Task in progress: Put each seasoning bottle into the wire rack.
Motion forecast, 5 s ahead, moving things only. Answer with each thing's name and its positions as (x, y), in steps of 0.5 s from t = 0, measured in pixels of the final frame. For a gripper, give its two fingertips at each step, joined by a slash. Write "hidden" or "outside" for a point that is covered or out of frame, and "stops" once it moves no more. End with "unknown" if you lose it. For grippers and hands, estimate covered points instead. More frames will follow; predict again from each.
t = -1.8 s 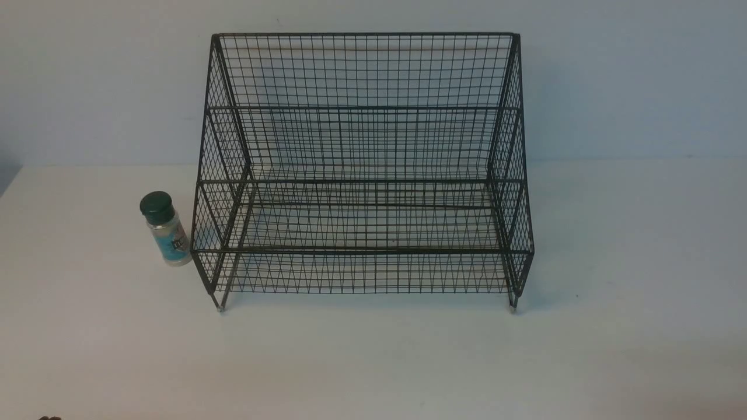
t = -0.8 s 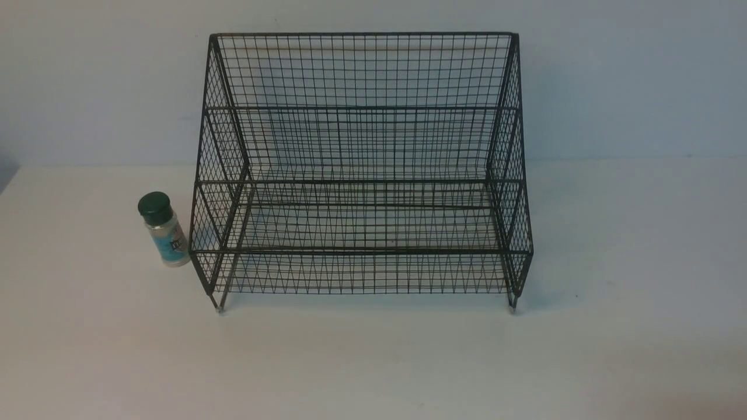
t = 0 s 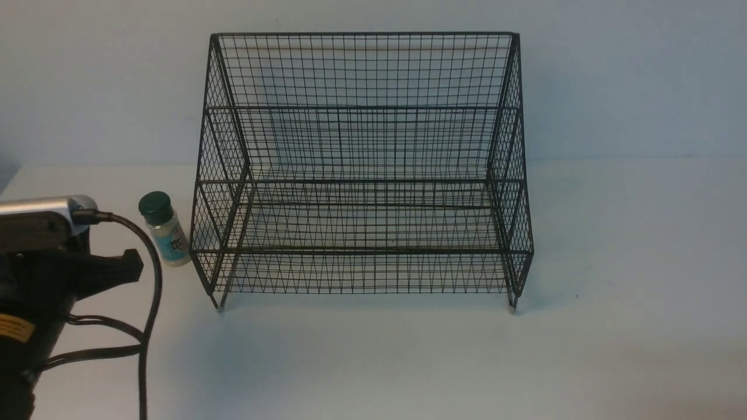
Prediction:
seasoning bottle with green cap: (166, 229) (166, 229) (166, 229) (166, 229) (166, 229) (165, 228) (160, 193) (152, 137) (213, 99) (294, 131) (309, 169)
robot's left gripper: (81, 207)/(81, 207) (120, 212)/(120, 212) (94, 180)/(96, 180) (134, 192)/(146, 192) (133, 209)/(177, 209) (132, 196)/(175, 191) (150, 207)/(175, 204) (87, 120)/(120, 119) (218, 52)/(251, 57) (295, 112)/(322, 116) (306, 145)/(332, 149)

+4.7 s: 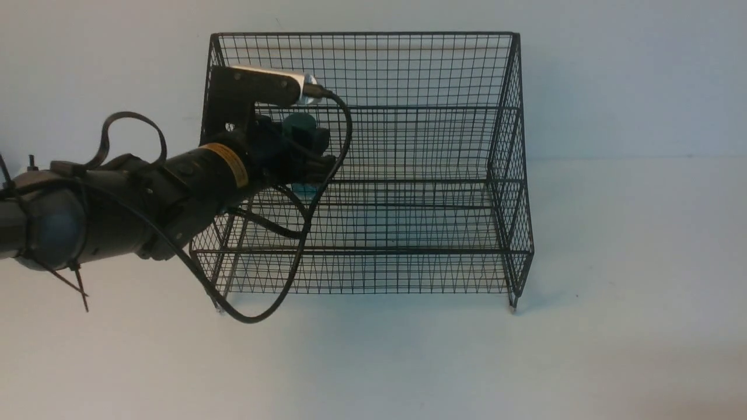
seasoning bottle with green cap: (305, 155) (311, 178) (311, 193) (308, 198) stops
robot's left gripper: (301, 132)/(327, 137) (307, 145)/(332, 147) (303, 147)/(334, 149) (261, 98)/(285, 101) (86, 35)/(86, 35) outside outside outside outside stops

